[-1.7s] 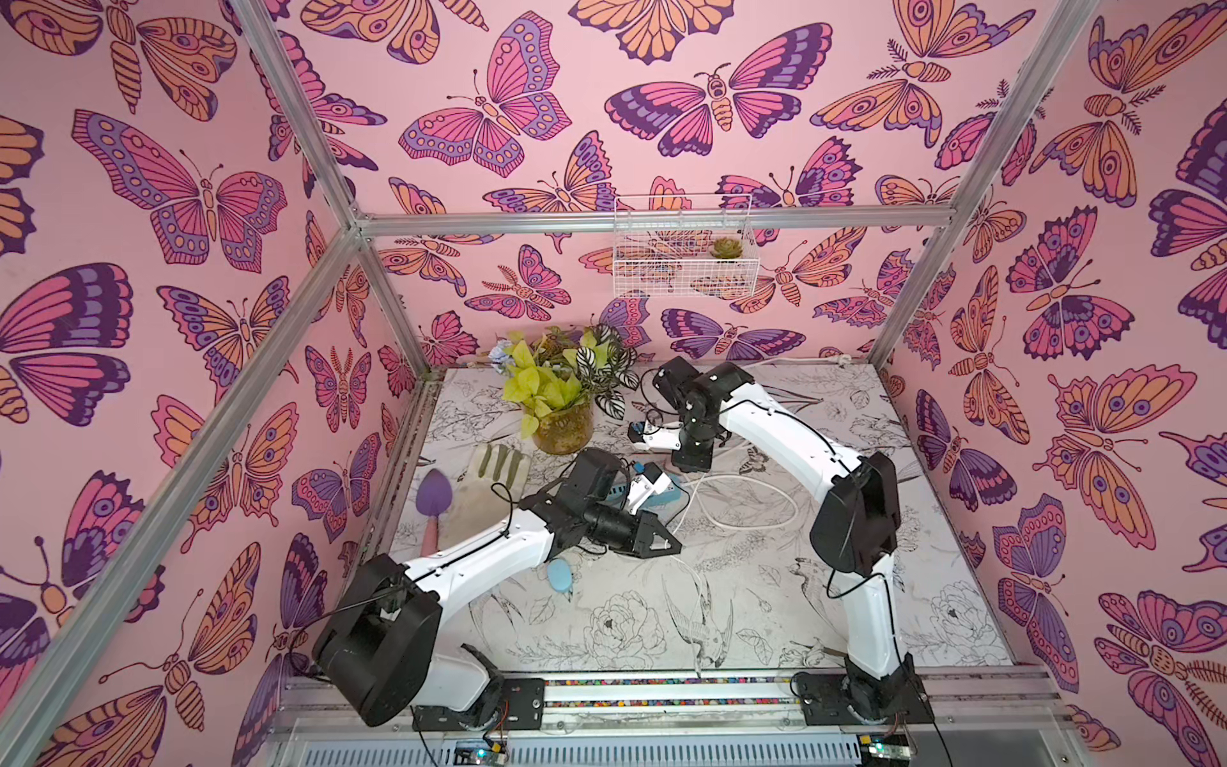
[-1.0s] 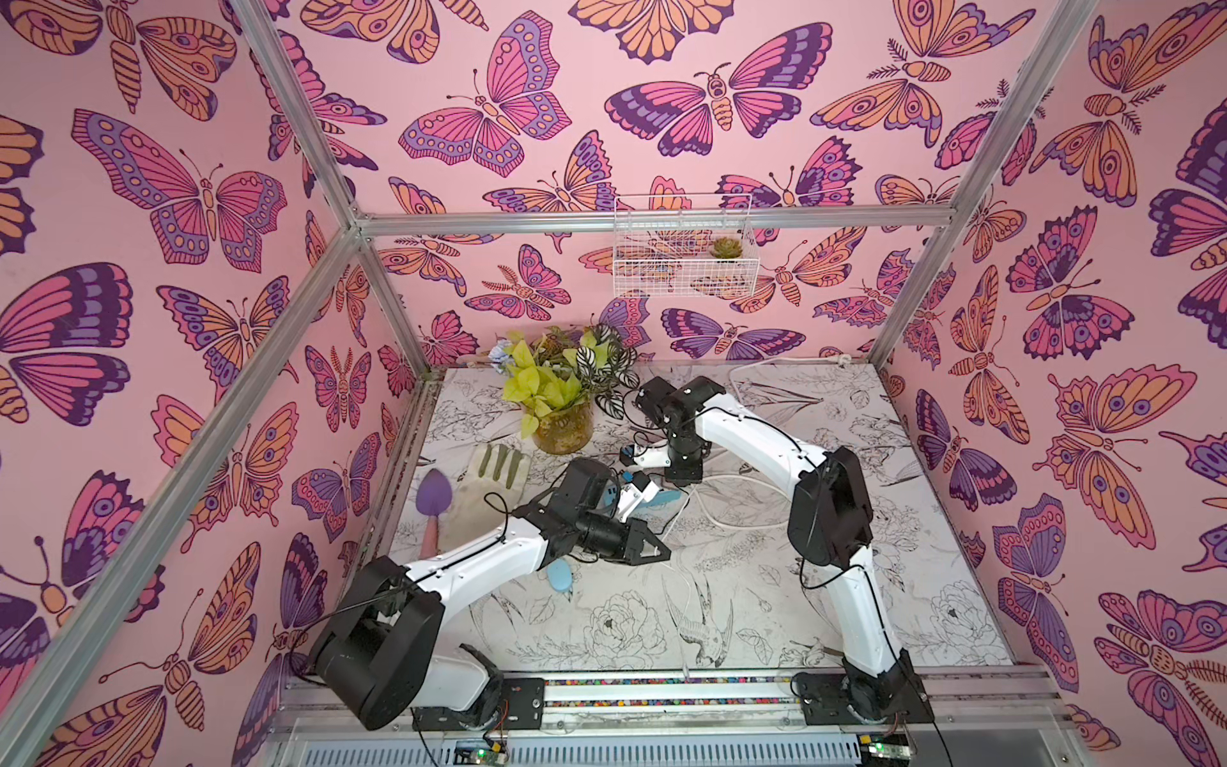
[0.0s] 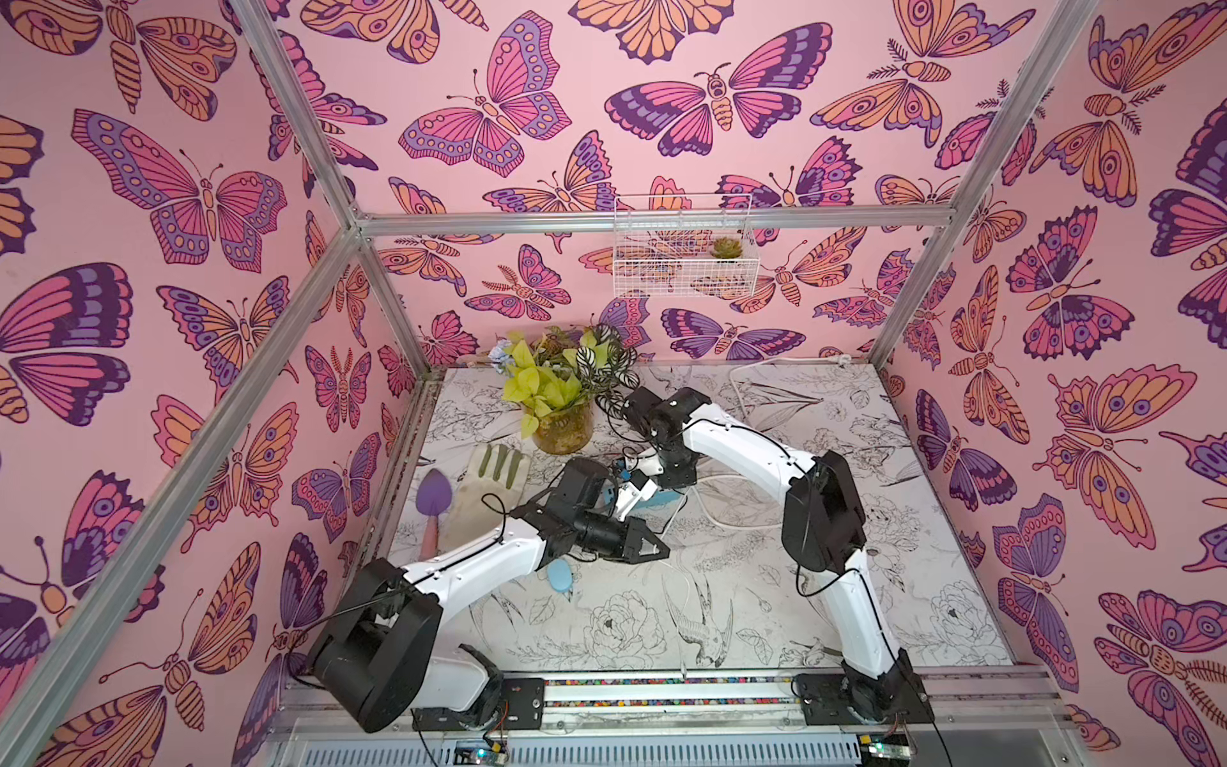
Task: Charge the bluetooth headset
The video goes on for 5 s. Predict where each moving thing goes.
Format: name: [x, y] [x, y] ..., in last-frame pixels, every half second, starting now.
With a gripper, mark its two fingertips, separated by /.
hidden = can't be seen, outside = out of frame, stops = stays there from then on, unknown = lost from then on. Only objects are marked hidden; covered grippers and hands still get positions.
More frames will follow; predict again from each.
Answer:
robot's right gripper: [679, 482]/[677, 469] [683, 486]/[682, 473] [678, 487]/[675, 474] [680, 495]/[677, 482] [681, 501]/[677, 489] [679, 502]/[675, 490] [674, 504]/[669, 489] [669, 504]/[664, 486] [679, 490]/[675, 472] [684, 481]/[687, 463] [719, 490]/[738, 478]

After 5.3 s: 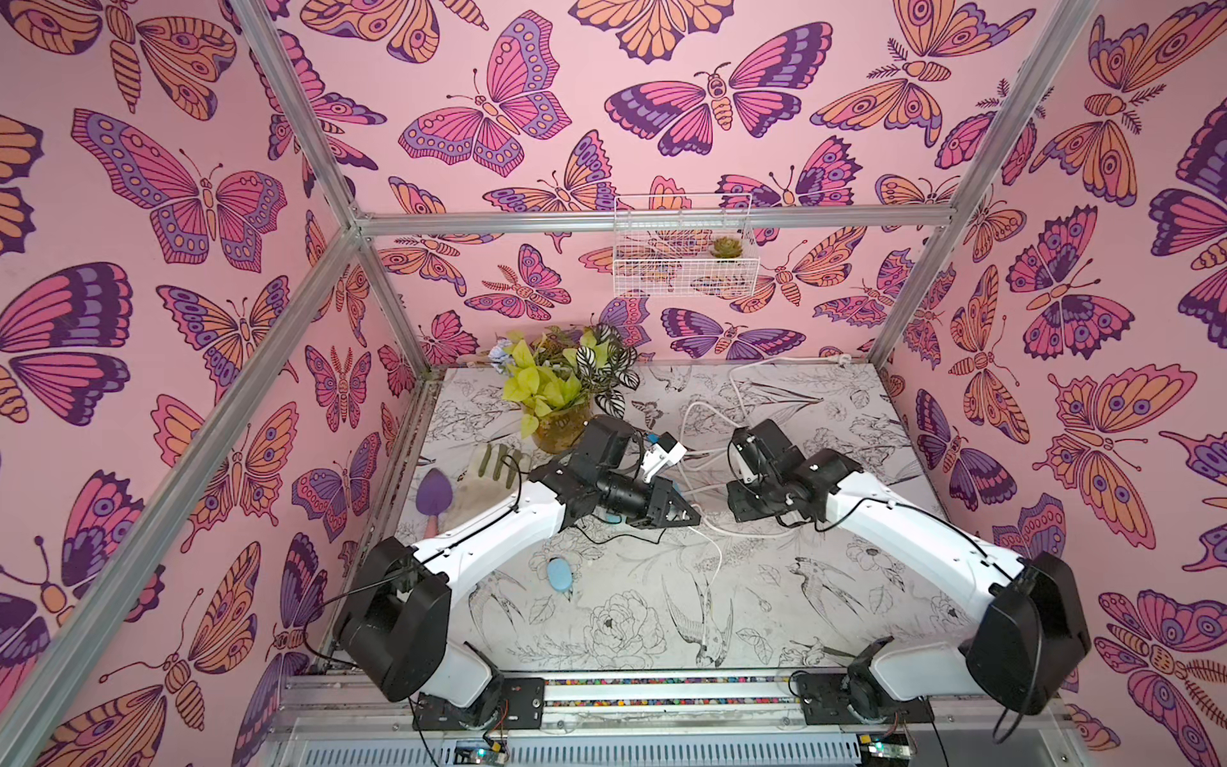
robot's left gripper: [700, 523]/[700, 523] [707, 505]/[707, 505] [724, 479]/[724, 479] [732, 472]/[732, 471] [726, 467]/[726, 467] [693, 480]/[693, 479] [678, 481]/[679, 481] [676, 491]/[676, 490] [674, 498]/[674, 498] stops
robot's right gripper: [729, 504]/[752, 500] [725, 527]/[748, 532] [693, 517]/[718, 524] [702, 515]/[717, 520] [708, 510]/[722, 511] [677, 492]/[686, 485] [675, 493]/[679, 482] stops

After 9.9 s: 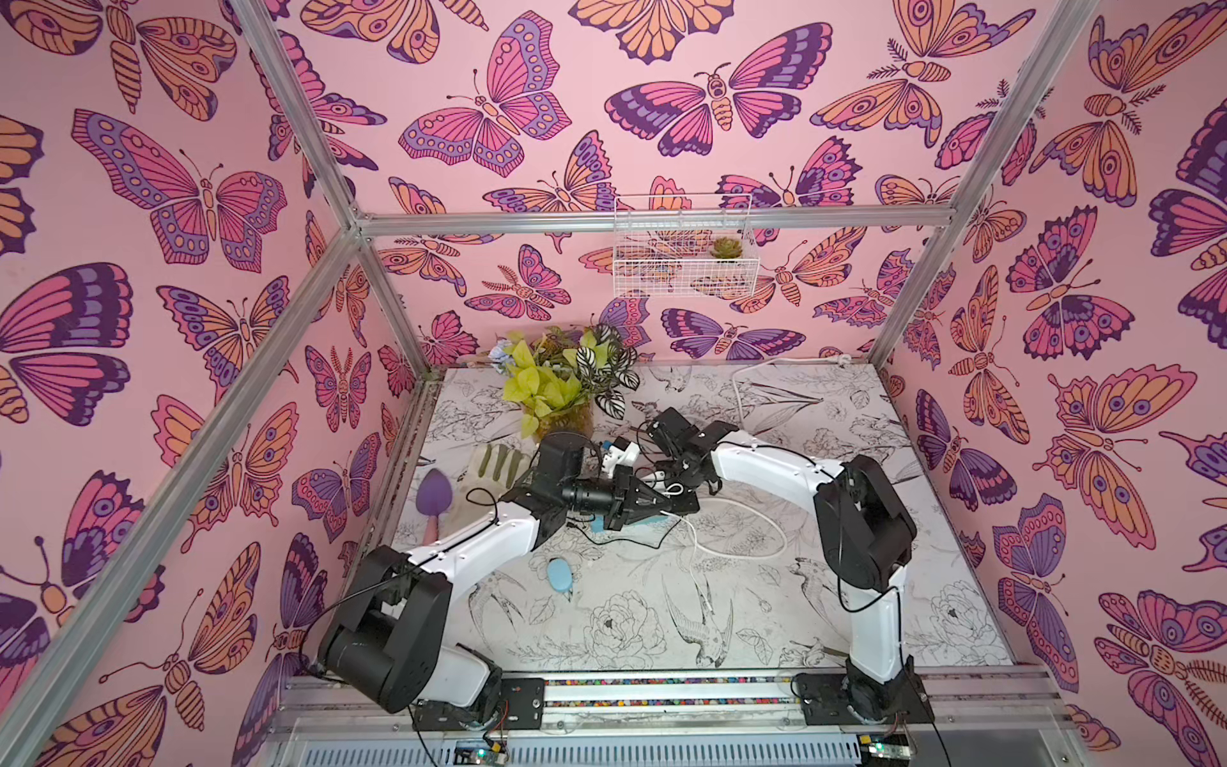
blue power strip: [627, 516] [631, 502] [634, 499] stops
robot's left gripper: [671, 506]/[671, 506] [671, 506]/[671, 505] [670, 503]/[670, 502] [671, 496]/[671, 495] [675, 501]/[675, 501] [679, 513]/[679, 512] [677, 513]/[680, 508] [643, 500]/[661, 483] [630, 530]/[644, 526] [654, 517]/[665, 517] [670, 506]/[674, 507]
robot's right gripper: [661, 514]/[658, 501] [669, 500]/[668, 487] [687, 502]/[688, 483] [721, 491]/[730, 476] [715, 527]/[729, 515] [697, 594]/[709, 581] [692, 594]/[693, 593] [677, 562]/[678, 562] [657, 505]/[658, 505] [659, 489]/[659, 489] [662, 482]/[662, 482]

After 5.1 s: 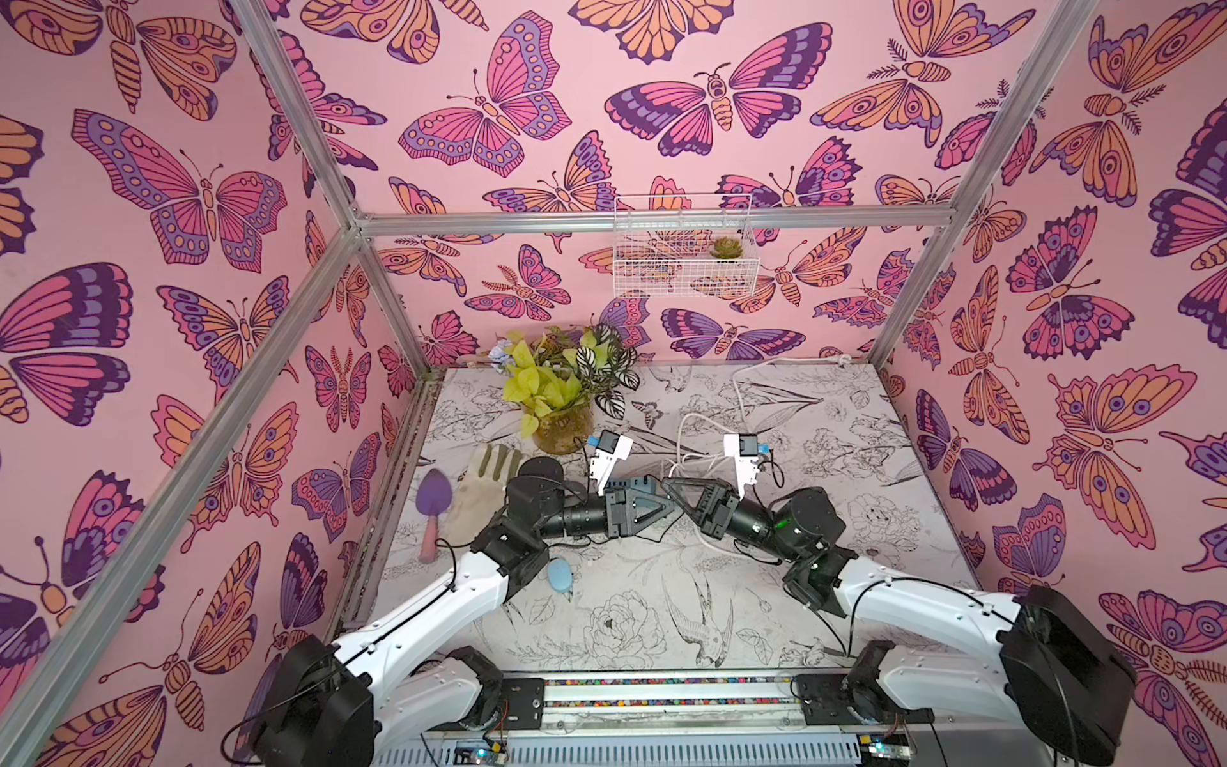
robot's left gripper: [671, 505]/[674, 506] [670, 511]/[671, 511] [669, 526]/[670, 526] [672, 573]/[673, 573] stops
robot's right gripper: [663, 482]/[663, 482] [669, 489]/[670, 487] [693, 528]/[704, 510] [687, 543]/[690, 520] [684, 565]/[680, 550] [680, 569]/[678, 564] [678, 566]/[677, 564] [676, 559]/[676, 558] [677, 555]/[676, 552] [672, 556]/[668, 546] [666, 555]/[666, 554]

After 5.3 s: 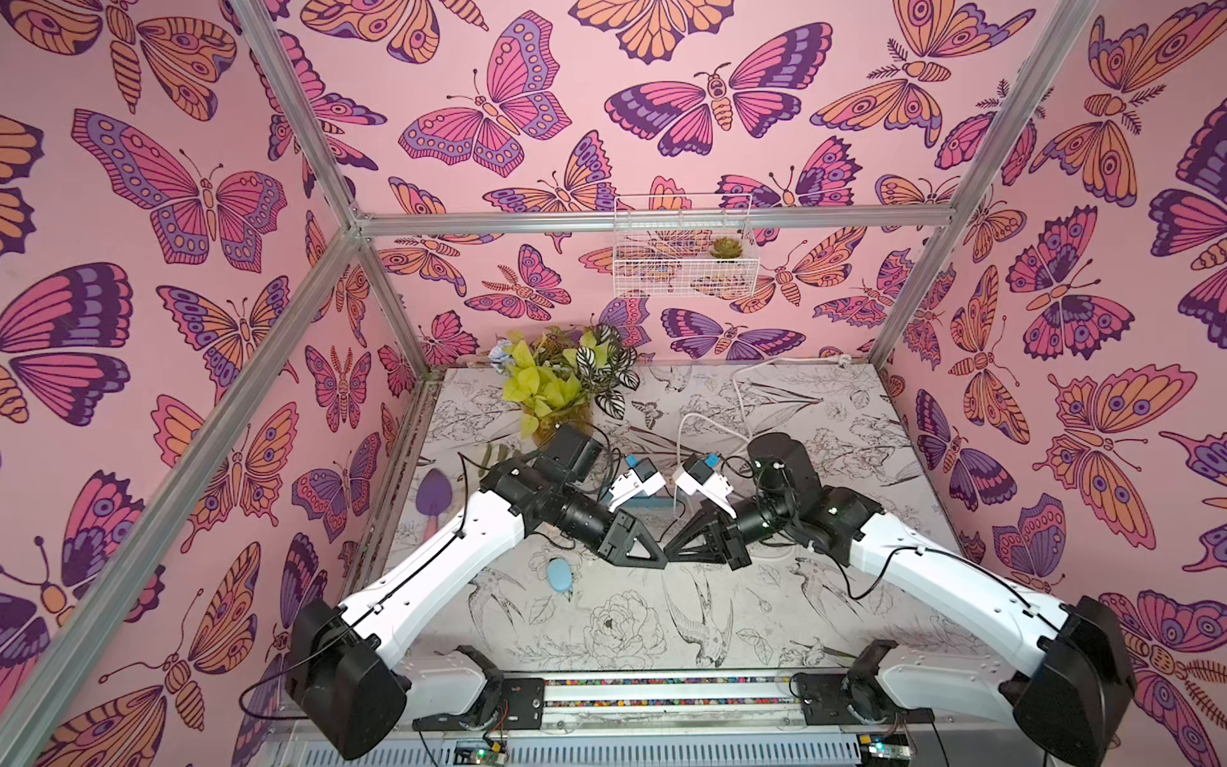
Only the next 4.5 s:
robot's left gripper: [659, 562]/[666, 565] [589, 550]/[616, 539] [568, 591]/[598, 567] [572, 582]/[601, 558] [545, 577]/[574, 548] [537, 584]/[564, 551] [537, 581]/[560, 544] [540, 582]/[560, 544] [543, 596]/[552, 547] [551, 589]/[551, 541]

